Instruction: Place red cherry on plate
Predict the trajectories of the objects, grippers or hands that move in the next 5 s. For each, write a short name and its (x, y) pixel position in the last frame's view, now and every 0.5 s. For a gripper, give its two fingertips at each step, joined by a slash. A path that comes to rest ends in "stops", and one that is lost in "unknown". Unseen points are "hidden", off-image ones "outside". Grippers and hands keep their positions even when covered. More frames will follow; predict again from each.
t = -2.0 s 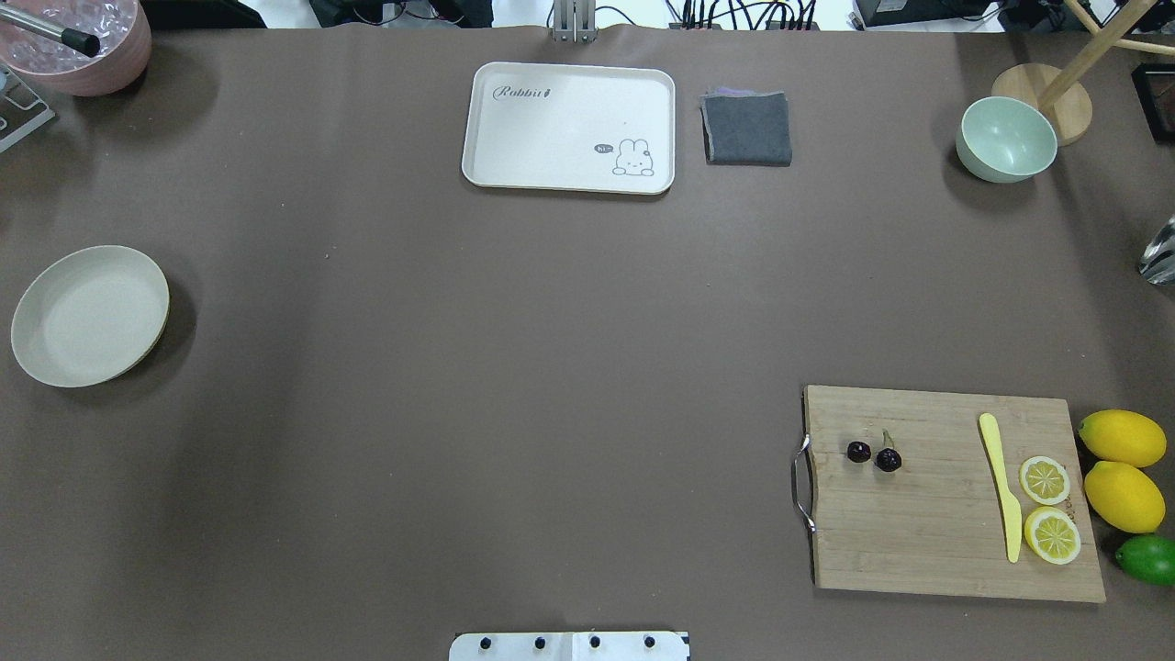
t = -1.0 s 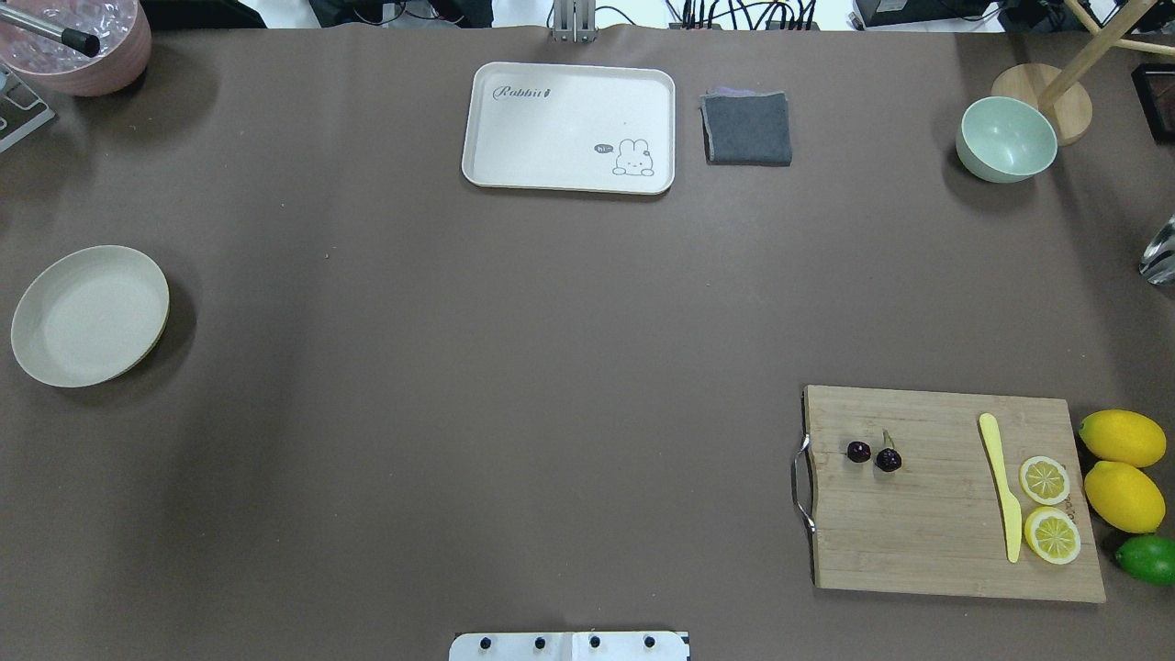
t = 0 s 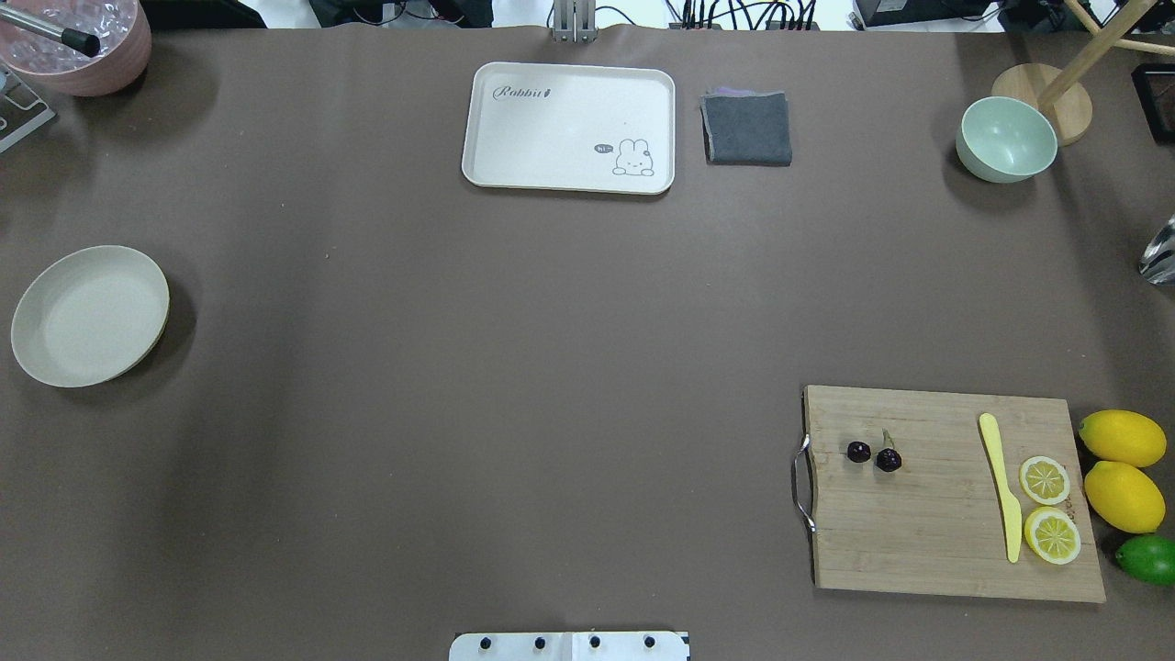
round cream plate: (90, 316) (90, 316) (90, 316) (90, 316) (90, 316) (90, 316) (90, 316) (92, 322) (95, 322) (87, 244) (209, 200)
robot's left gripper: outside outside outside outside outside outside/(11, 277) outside/(51, 314) (23, 321)/(47, 323) (35, 323)/(38, 323) (5, 264)/(8, 263) (110, 194)/(112, 192)

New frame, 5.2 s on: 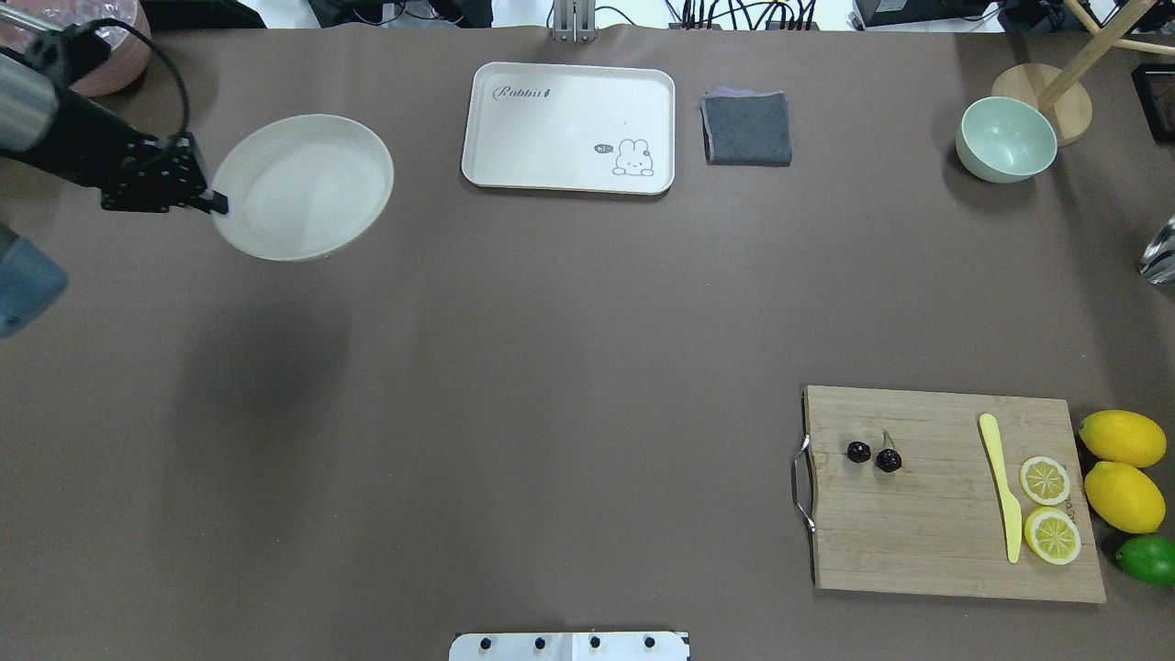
round cream plate: (301, 187) (478, 268) (553, 365) stops
pair of dark red cherries: (876, 454) (876, 454) (876, 454) (876, 454) (876, 454) (876, 454) (876, 454) (876, 454) (874, 455) (865, 455) (830, 432)
robot's left gripper: (227, 213)/(230, 211) (434, 316)/(437, 315) (479, 388)/(482, 386) (481, 384)/(500, 376) (411, 306)/(469, 279) (375, 266)/(436, 250) (363, 266)/(423, 249) (356, 267)/(417, 251) (356, 269)/(417, 253) (357, 270)/(418, 254) (343, 271)/(403, 255)
robot's right gripper: outside outside (1096, 193)/(1171, 191) (946, 239)/(1018, 230) (878, 318)/(951, 308) (839, 393)/(905, 372) (854, 435)/(906, 394) (845, 462)/(890, 421) (846, 461)/(873, 437) (844, 456)/(858, 445) (805, 425)/(818, 415)

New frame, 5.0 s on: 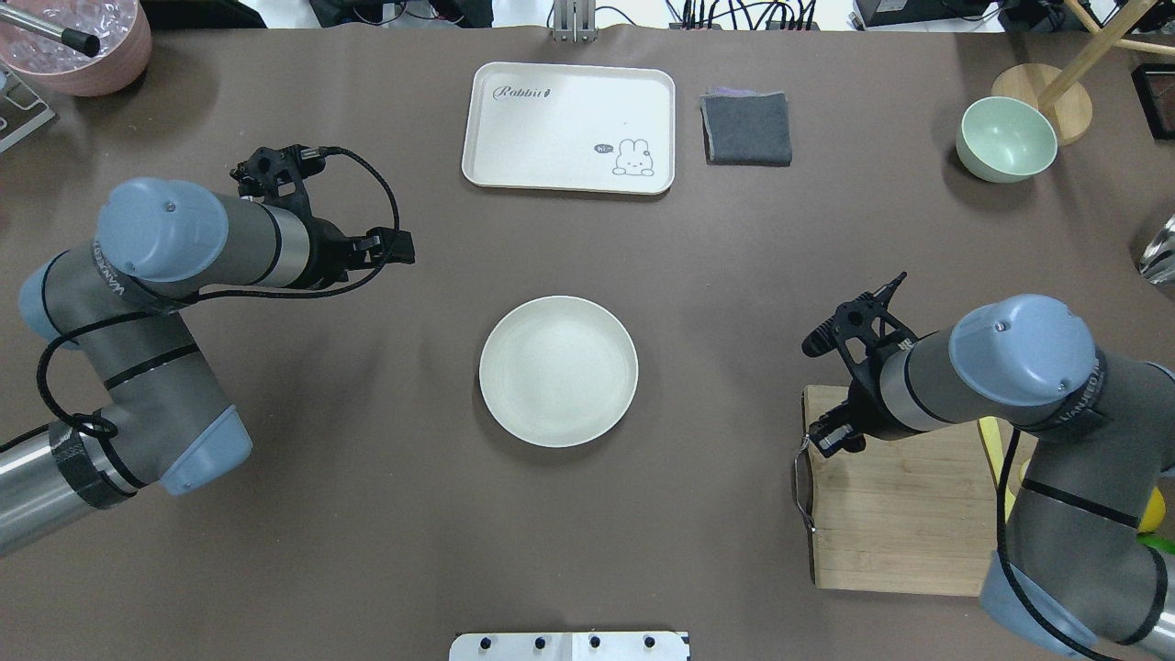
pair of dark red cherries: (843, 437) (689, 384) (606, 381) (561, 405) stops
robot's left gripper: (347, 271)/(408, 255) (251, 245)/(313, 237) (54, 229)/(119, 230) outside outside outside outside outside outside stops
robot's right gripper: (813, 429)/(826, 419) (670, 376)/(686, 368) (563, 373)/(579, 366) (515, 391)/(556, 379) (539, 303)/(609, 291) (803, 231)/(878, 213) (1141, 203)/outside outside outside outside outside

